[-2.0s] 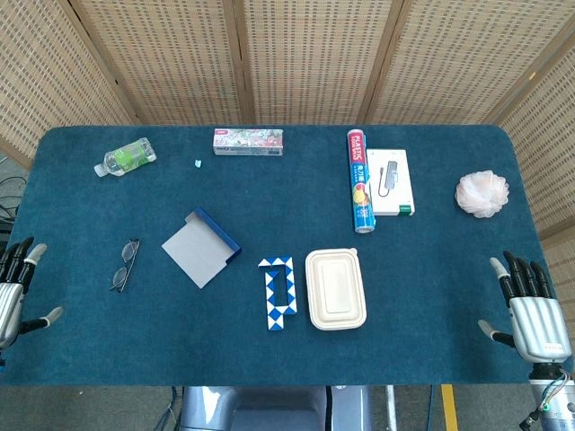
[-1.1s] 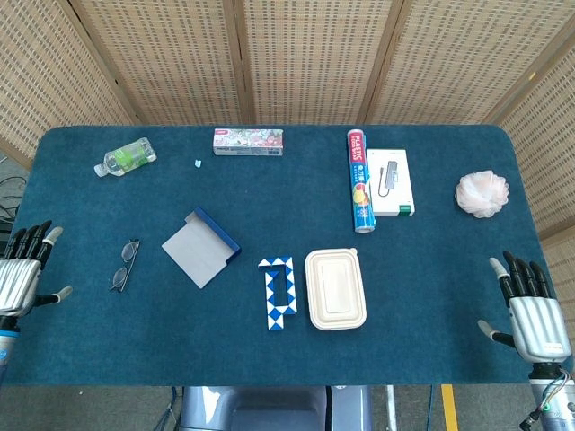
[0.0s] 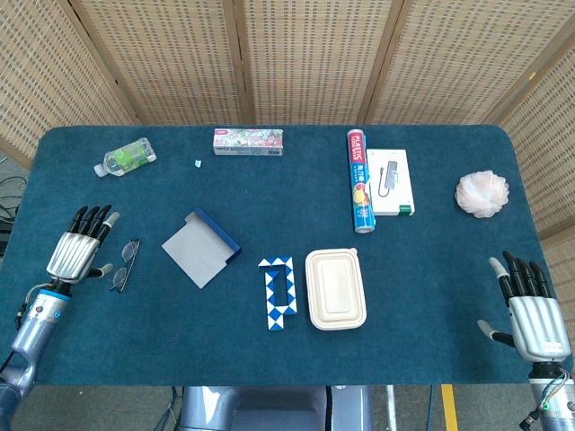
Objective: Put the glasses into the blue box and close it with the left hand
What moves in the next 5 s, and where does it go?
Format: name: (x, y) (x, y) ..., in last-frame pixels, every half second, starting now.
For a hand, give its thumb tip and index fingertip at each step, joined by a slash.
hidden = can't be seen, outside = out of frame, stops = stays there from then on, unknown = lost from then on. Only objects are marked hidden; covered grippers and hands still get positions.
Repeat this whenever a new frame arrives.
thin-framed glasses: (125, 265) (125, 265) (130, 266) (137, 269) (138, 269) (138, 269) (138, 269) (140, 269) (140, 269) (139, 266) (153, 254)
left hand: (111, 266)/(118, 214) (116, 266)/(123, 215) (126, 270)/(138, 223) (135, 270)/(147, 222) (128, 278)/(141, 241) (127, 279)/(141, 248) (128, 273)/(140, 249) (134, 271)/(144, 252) (135, 267)/(140, 257) (135, 264)/(138, 258) (147, 253)/(151, 247)

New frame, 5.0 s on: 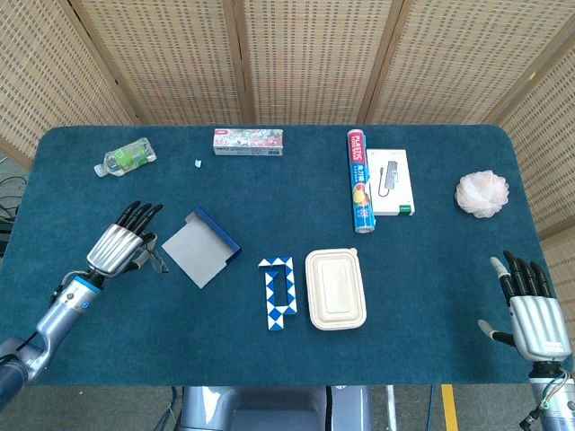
thin-framed glasses: (153, 254) (186, 248) (198, 246) (202, 246) (206, 242) stops
left hand: (147, 253)/(151, 247) (181, 245)/(186, 238) (193, 242)/(198, 235) (198, 242)/(202, 235) (199, 238)/(205, 231) (194, 237)/(212, 210) (191, 249)/(214, 218) (185, 264)/(199, 248) (182, 271)/(190, 264) (186, 270)/(192, 265) (191, 277)/(198, 272)

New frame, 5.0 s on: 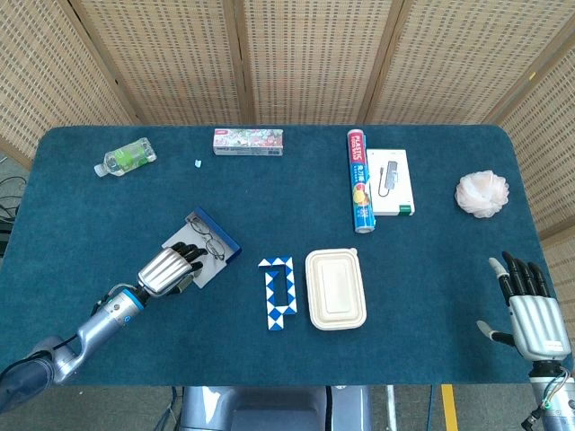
left hand: (191, 277)/(198, 272) (196, 272)/(203, 266) (195, 269)/(201, 264) (188, 263)/(194, 259) (189, 258)/(195, 255) (163, 269)/(177, 245) (143, 267)/(162, 232) (152, 263)/(169, 235) (167, 261)/(183, 236) stops

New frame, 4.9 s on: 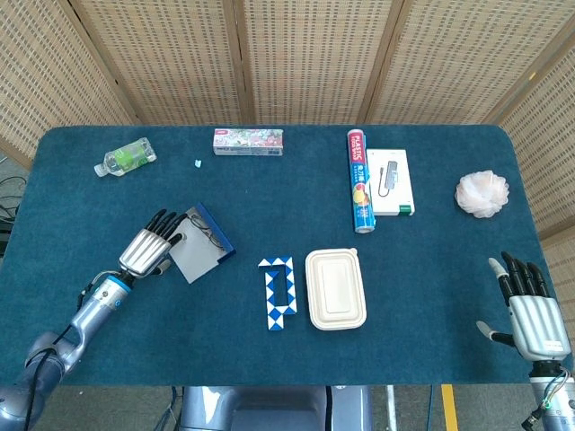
thin-framed glasses: (208, 233) (208, 232) (211, 231) (213, 229) (213, 229) (197, 233) (171, 251) (168, 253) hidden hidden hidden
blue glasses box: (198, 242) (199, 242) (200, 239) (205, 235) (208, 233) (192, 238) (168, 254) (166, 257) (168, 255) (170, 253) (172, 248)
left hand: (169, 262)/(184, 237) (172, 259)/(185, 239) (173, 254)/(186, 236) (180, 244)/(191, 230) (186, 245)/(194, 235) (174, 246)/(180, 238) (150, 262)/(156, 251) (153, 258)/(159, 250) (162, 248)/(168, 242) (166, 244)/(172, 238) (168, 239)/(174, 233)

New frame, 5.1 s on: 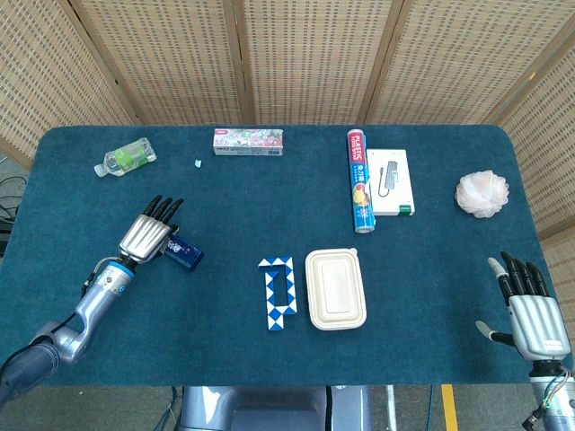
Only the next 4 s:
left hand: (169, 238)/(174, 232) (163, 247)/(183, 205) (157, 257)/(181, 211) (161, 262)/(186, 216) (167, 261)/(191, 217) (170, 259)/(191, 220) (172, 256)/(188, 224) (152, 253)/(169, 203) (85, 275)/(74, 215)

